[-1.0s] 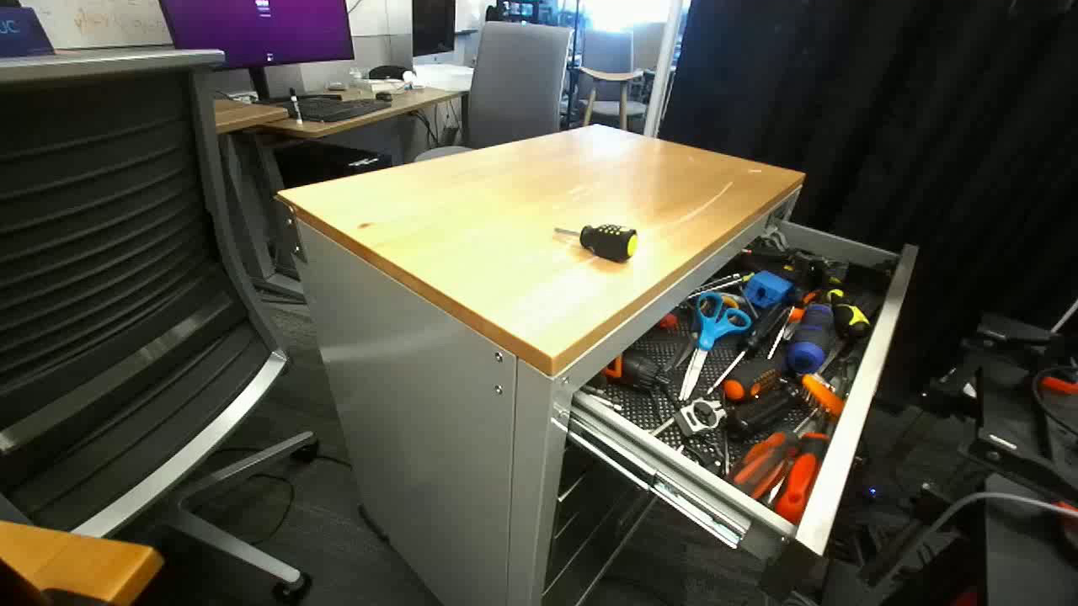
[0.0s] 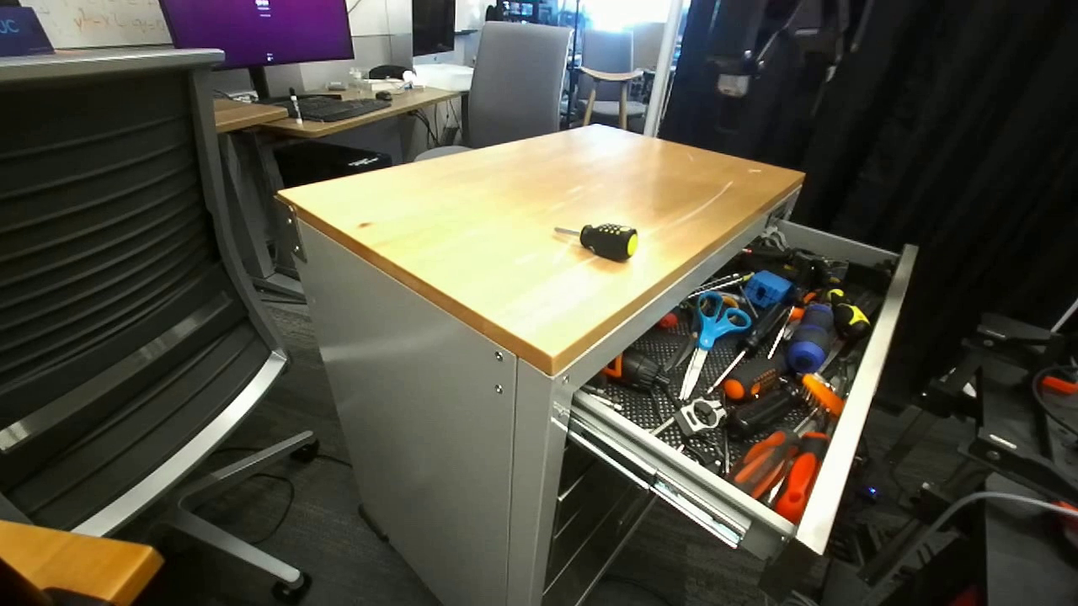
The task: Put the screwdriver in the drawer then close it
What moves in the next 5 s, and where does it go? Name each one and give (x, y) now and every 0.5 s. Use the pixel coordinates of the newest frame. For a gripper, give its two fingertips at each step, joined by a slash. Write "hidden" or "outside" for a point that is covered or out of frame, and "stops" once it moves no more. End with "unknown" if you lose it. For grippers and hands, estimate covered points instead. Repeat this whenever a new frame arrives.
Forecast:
stubby black and yellow screwdriver: (603, 241) (603, 241) (603, 241) (602, 242) (630, 252) (702, 279) (754, 314) (734, 337) (715, 360) (694, 377) (677, 369)
metal tool drawer: (753, 377) (753, 377) (753, 377) (753, 377) (753, 377) (753, 377) (753, 377) (753, 377) (753, 377) (748, 376) (719, 369)
gripper: (792, 118)/(730, 133) (679, 161)/(619, 184) (647, 206)/(596, 233) (619, 242)/(580, 264) (614, 253)/(594, 263) (731, 285)/(711, 298) (751, 314)/(725, 325) (810, 317)/(744, 348) (998, 369)/(956, 432) (934, 423)/(923, 449) (830, 420)/(828, 422)

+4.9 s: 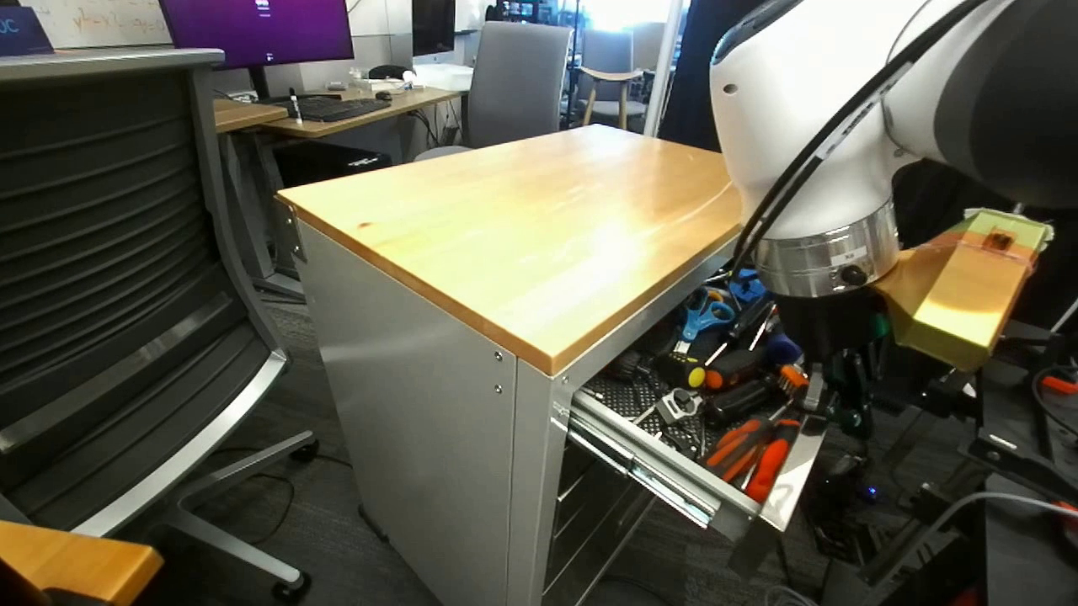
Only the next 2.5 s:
metal tool drawer: (729, 372) (692, 360) (667, 350) (657, 345) stops
gripper: (857, 431)/(857, 432) (757, 385)/(754, 389) (690, 352)/(686, 356) (663, 334)/(658, 338) (687, 307)/(660, 331) (771, 237)/(724, 283)

